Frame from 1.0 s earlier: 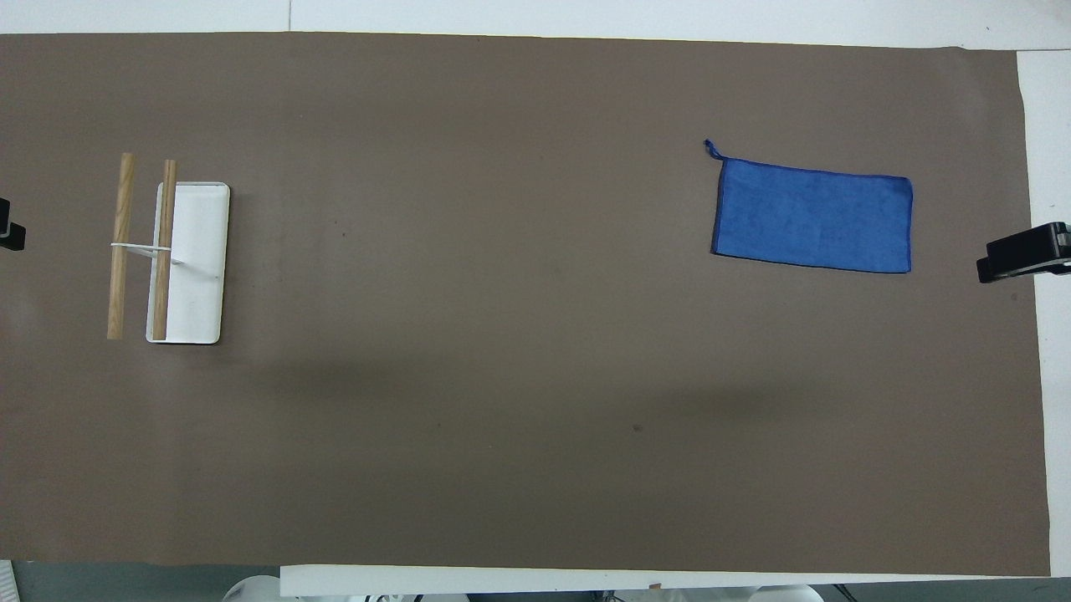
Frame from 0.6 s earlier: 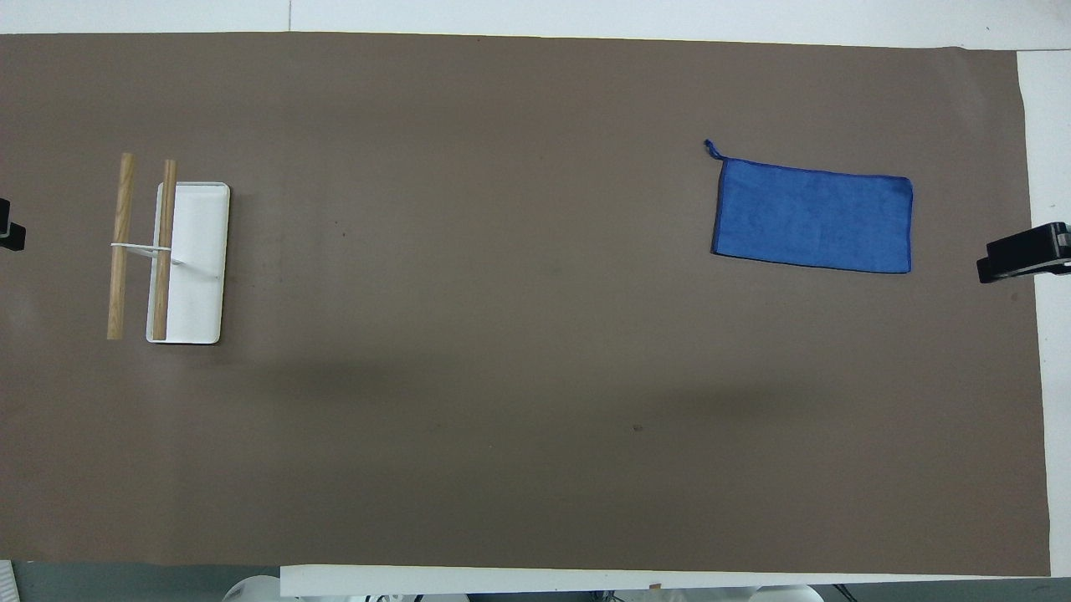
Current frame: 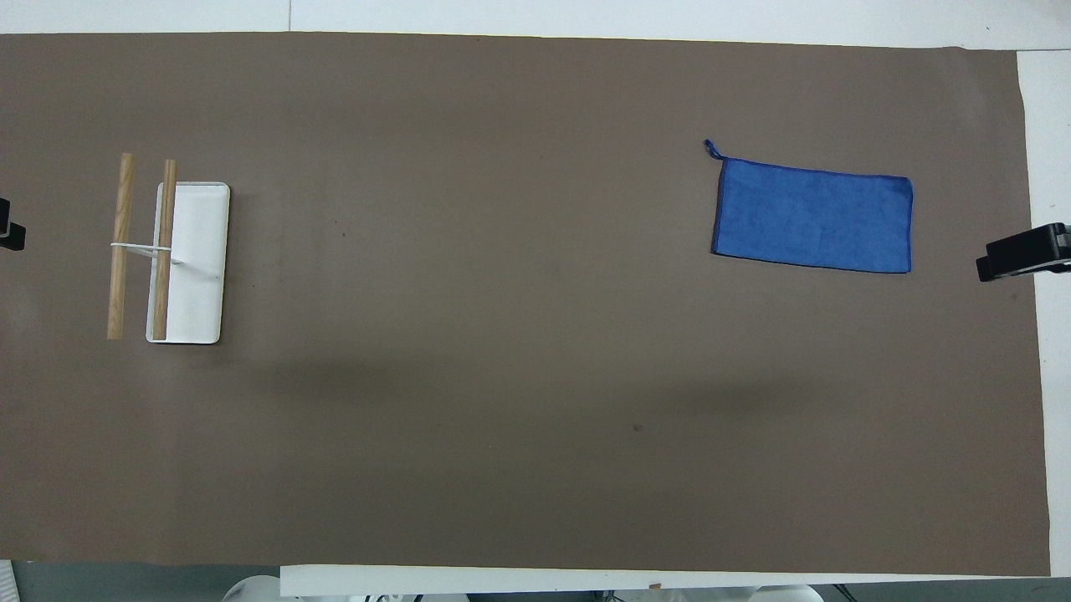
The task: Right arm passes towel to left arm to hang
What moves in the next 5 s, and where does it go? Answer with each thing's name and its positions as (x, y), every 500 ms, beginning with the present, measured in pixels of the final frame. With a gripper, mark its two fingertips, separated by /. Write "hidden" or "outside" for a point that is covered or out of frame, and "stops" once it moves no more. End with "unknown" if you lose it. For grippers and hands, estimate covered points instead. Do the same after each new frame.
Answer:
blue towel: (813, 216) (813, 216) (813, 216) (812, 216) (809, 216) (790, 216) (659, 227) (528, 232) (439, 232) (392, 235) (381, 240)
robot's left gripper: (14, 240)/outside (13, 240)/outside (13, 240)/outside (13, 240)/outside (13, 240)/outside (13, 240)/outside (15, 259)/outside (90, 241)/(1, 281) (207, 196)/(162, 266) (266, 171)/(248, 248) (314, 186)/(296, 251)
robot's right gripper: outside/(985, 267) (961, 201)/(886, 207) (851, 208)/(791, 204) (839, 239)/(786, 236) (820, 240)/(800, 239) (808, 229)/(804, 229) (677, 203)/(673, 201) (527, 204)/(524, 200) (448, 203)/(445, 198) (411, 213)/(409, 207) (402, 216)/(400, 210)

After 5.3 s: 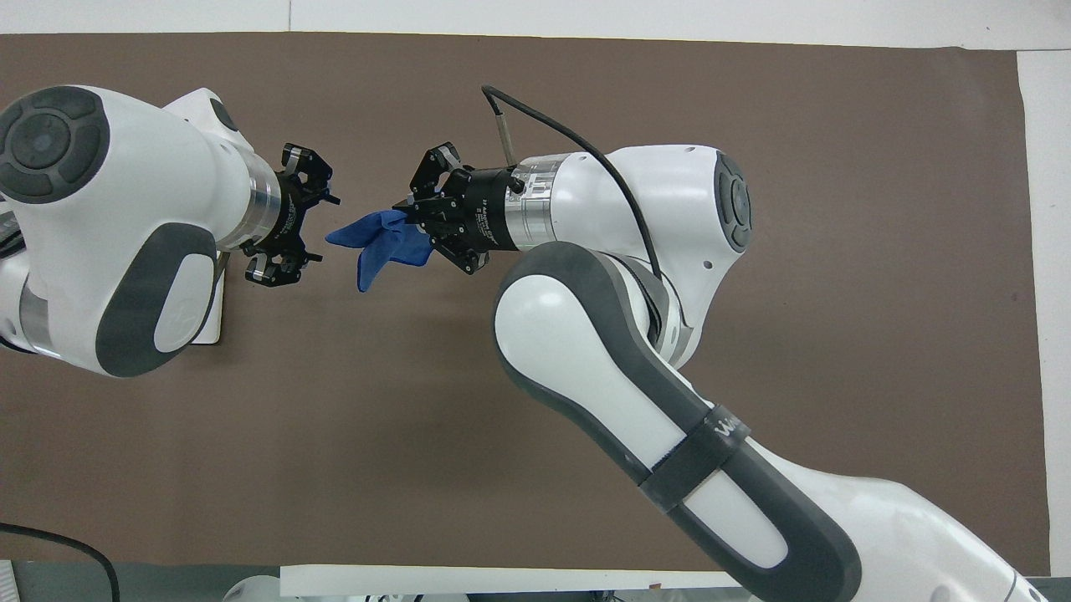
blue towel: (383, 239) (383, 239) (383, 239) (384, 239) (340, 243) (265, 249) (166, 250) (129, 248) (131, 244) (141, 241) (154, 242)
robot's left gripper: (329, 197)/(313, 251) (335, 203)/(324, 245) (339, 214)/(332, 238) (336, 228)/(335, 231) (326, 227)/(325, 228) (237, 214)/(237, 216) (34, 205)/(33, 206) outside outside (5, 210)/outside (22, 255)/outside
robot's right gripper: (403, 215)/(401, 210) (403, 215)/(401, 210) (403, 215)/(401, 209) (403, 215)/(401, 210) (406, 220)/(400, 204) (514, 227)/(466, 179) (797, 198)/(726, 183) (1013, 216)/(915, 210) outside/(1030, 249) outside/(1053, 266) outside/(1043, 280)

